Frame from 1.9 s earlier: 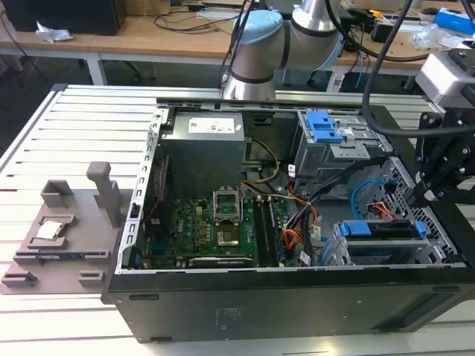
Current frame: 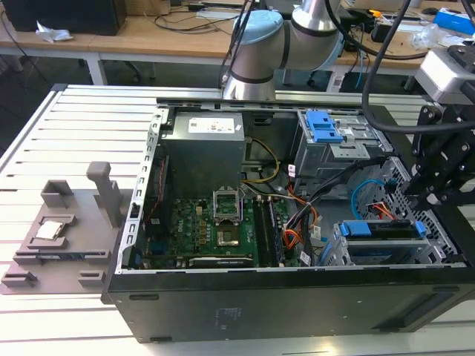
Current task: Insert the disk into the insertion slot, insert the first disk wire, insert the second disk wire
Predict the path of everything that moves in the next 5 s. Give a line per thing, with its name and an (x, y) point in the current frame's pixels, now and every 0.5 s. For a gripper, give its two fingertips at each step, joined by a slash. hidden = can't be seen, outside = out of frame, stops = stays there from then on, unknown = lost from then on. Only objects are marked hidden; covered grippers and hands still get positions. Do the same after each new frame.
blue disk cable: (367, 193) (367, 193) (367, 193) (367, 193) (367, 193) (367, 195) (368, 198) (368, 200) (369, 203) stops
gripper: (409, 192)/(416, 206) (400, 179)/(407, 191) (393, 178)/(401, 191) (381, 179)/(388, 192) (379, 181)/(386, 193) (381, 184)/(384, 190) (382, 186)/(384, 189) (388, 200)/(391, 204) (389, 210)/(391, 214) (385, 216)/(387, 220) (383, 216)/(385, 220)

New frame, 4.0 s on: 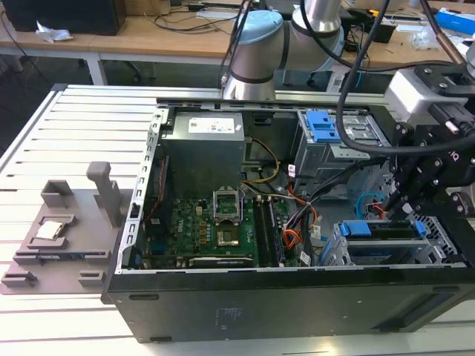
gripper: (389, 210)/(391, 214) (385, 216)/(387, 220) (383, 216)/(385, 220) (382, 215)/(384, 219) (382, 217)/(384, 221) (381, 218)/(383, 222) (380, 218)/(382, 222) (381, 216)/(383, 220) (380, 216)/(382, 220) (380, 219)/(382, 223) (379, 221)/(381, 225)

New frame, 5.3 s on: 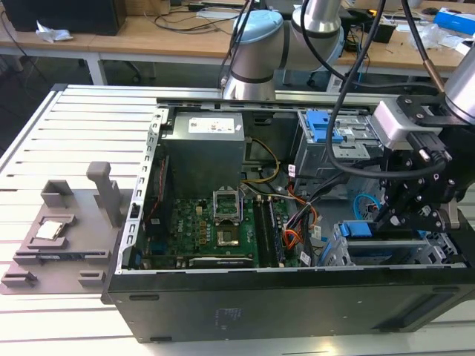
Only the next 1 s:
gripper: (379, 221)/(381, 225) (380, 215)/(385, 224) (390, 202)/(393, 208)

